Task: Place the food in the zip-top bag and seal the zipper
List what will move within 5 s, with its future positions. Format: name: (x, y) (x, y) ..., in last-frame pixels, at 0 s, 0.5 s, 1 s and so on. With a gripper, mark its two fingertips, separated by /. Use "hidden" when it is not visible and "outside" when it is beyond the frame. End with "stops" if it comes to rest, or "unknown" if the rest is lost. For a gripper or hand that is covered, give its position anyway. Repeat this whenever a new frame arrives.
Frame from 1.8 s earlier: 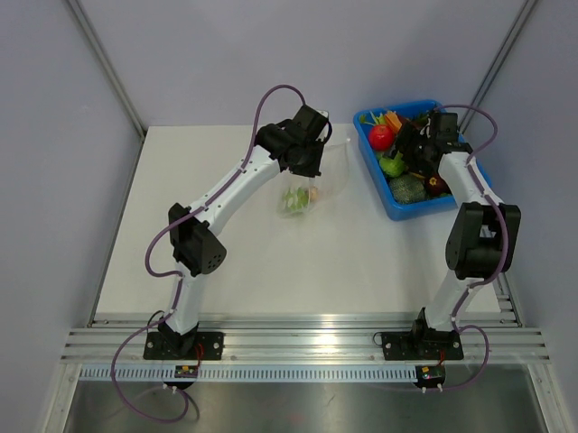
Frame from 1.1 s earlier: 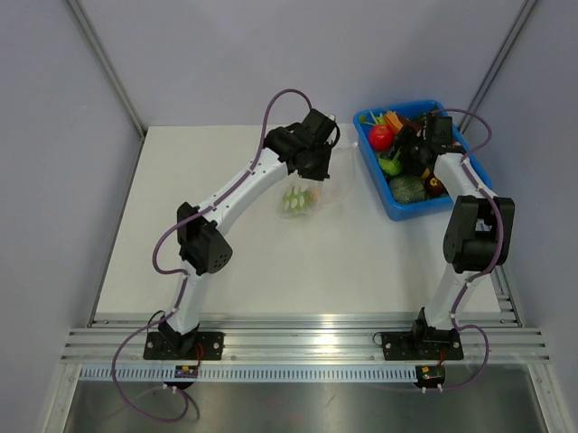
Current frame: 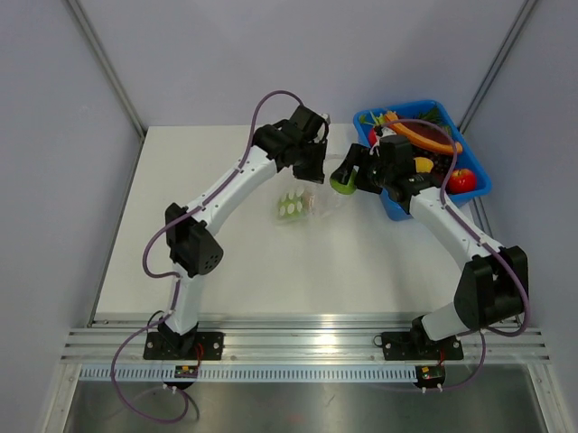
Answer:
round green fruit: (343, 181) (323, 199) (318, 197) (318, 197) stops
yellow lemon: (422, 166) (422, 166) hidden hidden (420, 168) (419, 164) (424, 152) (402, 151) (350, 169) (310, 205) (307, 204)
robot's left gripper: (322, 181)/(322, 181) (320, 176)/(320, 176) (315, 178)/(315, 178) (314, 179)/(314, 179) (314, 179)/(314, 179) (316, 175)/(316, 175) (318, 174)/(318, 174) (319, 175)/(319, 175) (318, 176)/(318, 176) (315, 177)/(315, 177) (309, 176)/(309, 176)
robot's right gripper: (333, 176)/(355, 182) (334, 162)/(356, 168) (392, 153)/(413, 164) (411, 164)/(437, 177) (410, 157)/(437, 167) (410, 158)/(427, 164) (418, 140)/(436, 147) (392, 133)/(410, 139) (336, 151)/(353, 153) (334, 155)/(356, 158) (392, 143)/(414, 152)

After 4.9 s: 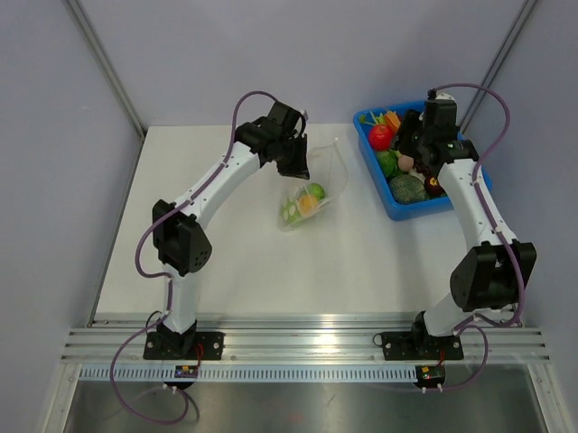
red apple: (381, 137) (381, 137) (381, 137) (381, 137) (381, 138) (393, 143) (397, 139) (346, 166) (328, 196) stops
robot's right gripper: (390, 142)/(408, 148) (385, 153)/(410, 162) (375, 132)/(398, 145) (372, 133)/(393, 146) (375, 135)/(391, 146) (387, 145)/(406, 156) (390, 136)/(411, 145) (333, 171)/(355, 174) (316, 181)/(342, 184) (377, 160)/(382, 161) (420, 170)/(447, 183)

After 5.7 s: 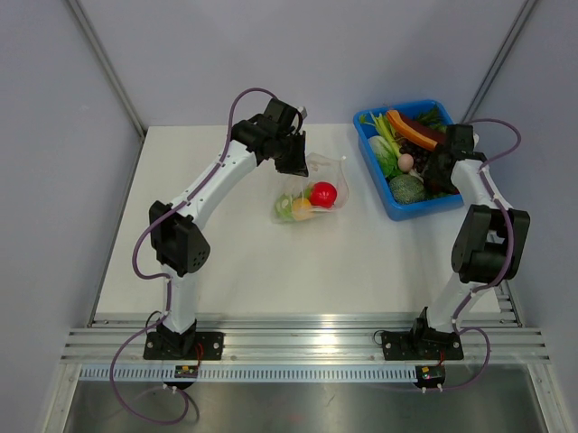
dark purple fruit: (434, 183) (430, 161) (379, 159) (327, 175) (320, 175) (301, 181) stops
robot's right gripper: (428, 178)/(444, 186) (433, 153)/(451, 162) (369, 158)/(387, 161) (319, 178)/(336, 179) (310, 170)/(334, 173) (333, 164)/(340, 165) (407, 161)/(434, 173) (404, 168)/(430, 179) (404, 160)/(425, 168) (397, 159)/(415, 166) (401, 160)/(414, 166)

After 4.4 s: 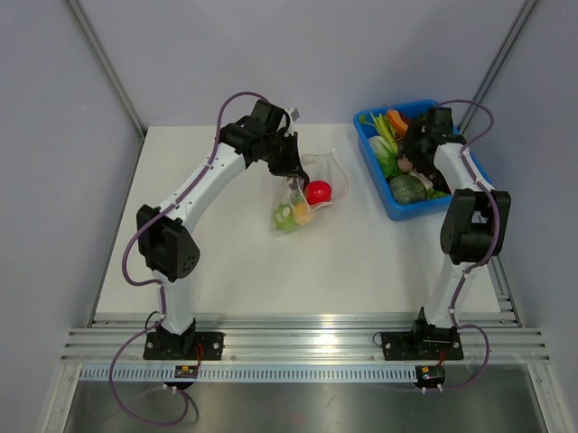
beige egg: (406, 163) (405, 164) (411, 152) hidden (308, 213) (305, 216) stops
red tomato with stem: hidden hidden hidden (461, 180) (461, 180) (461, 180) (461, 180) (461, 180) (460, 180) (458, 180) (457, 166)
robot's right gripper: (398, 157)/(417, 165) (398, 161)/(412, 167) (407, 150)/(422, 156) (328, 171)/(343, 172) (309, 183)/(336, 184) (428, 163)/(451, 175) (447, 166)/(475, 182) (452, 166)/(478, 181) (451, 168)/(477, 182) (452, 171)/(473, 182) (455, 152)/(475, 166)

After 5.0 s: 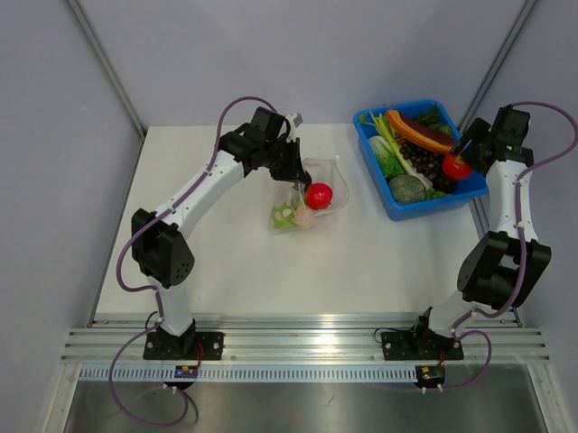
beige egg: (306, 218) (312, 219) (317, 211) (317, 210) (318, 216) (316, 215) (315, 212) (319, 208) (317, 210) (312, 210) (307, 209)
red tomato with stem: (457, 165) (444, 166) (439, 175) (433, 172) (402, 167) (349, 171) (325, 181) (313, 187) (295, 190) (292, 189) (292, 185)
robot's left gripper: (306, 181)/(306, 181) (307, 176)/(307, 176) (307, 166)/(307, 166) (311, 171)/(311, 171) (318, 185)/(318, 185) (316, 184)/(316, 184) (310, 173)/(310, 173) (308, 168)/(308, 168) (308, 172)/(308, 172) (299, 175)/(306, 173) (274, 189)/(301, 199)
robot's right gripper: (453, 151)/(474, 165) (439, 152)/(459, 165) (433, 162)/(453, 175) (432, 161)/(451, 174) (397, 149)/(418, 159) (335, 160)/(356, 164) (312, 172)/(333, 178) (308, 176)/(334, 180) (327, 173)/(351, 176) (340, 186)/(340, 186) (326, 183)/(326, 183)

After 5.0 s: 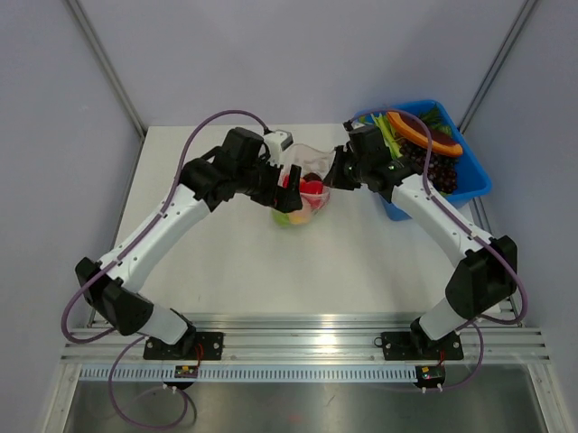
clear zip-top bag: (303, 185) (308, 192) (308, 196) (307, 199) (307, 200) (307, 201) (307, 201) (306, 201) (304, 202) stops
round green fruit: (299, 209) (312, 225) (312, 227) (312, 228) (311, 229) stops
yellow lemon: (300, 214) (296, 219) (296, 222) (297, 224) (297, 225) (294, 226) stops
red apple: (312, 190) (317, 206) (318, 209) (319, 210) (318, 210) (316, 211) (316, 212) (315, 212) (314, 212) stops
dark purple fruit: (312, 181) hidden hidden hidden (326, 204) stops
beige egg: (306, 208) hidden hidden hidden hidden hidden hidden hidden (284, 208) stops
red tomato with stem: (292, 185) (304, 192) (304, 195) (305, 198) hidden (299, 198) stops
light green vegetable: (284, 214) (287, 221) (286, 222) (285, 223) (285, 224) (283, 225) stops
robot's left gripper: (273, 193)/(301, 204) (273, 188)/(298, 204) (299, 180)/(317, 204) (312, 190)/(325, 213) (315, 202)/(315, 202) (302, 204)/(302, 204) (303, 205)/(303, 205) (303, 203)/(303, 203) (282, 147)/(299, 167) (320, 168)/(330, 189) (331, 157)/(338, 177)
robot's right gripper: (325, 182)/(325, 182) (316, 190)/(316, 190) (318, 191)/(319, 191) (318, 192)/(319, 192) (320, 176)/(340, 181) (347, 181)/(368, 175) (340, 195)/(356, 179) (335, 180)/(335, 179) (334, 180)/(334, 180) (334, 185)/(334, 185) (334, 188)/(334, 188)

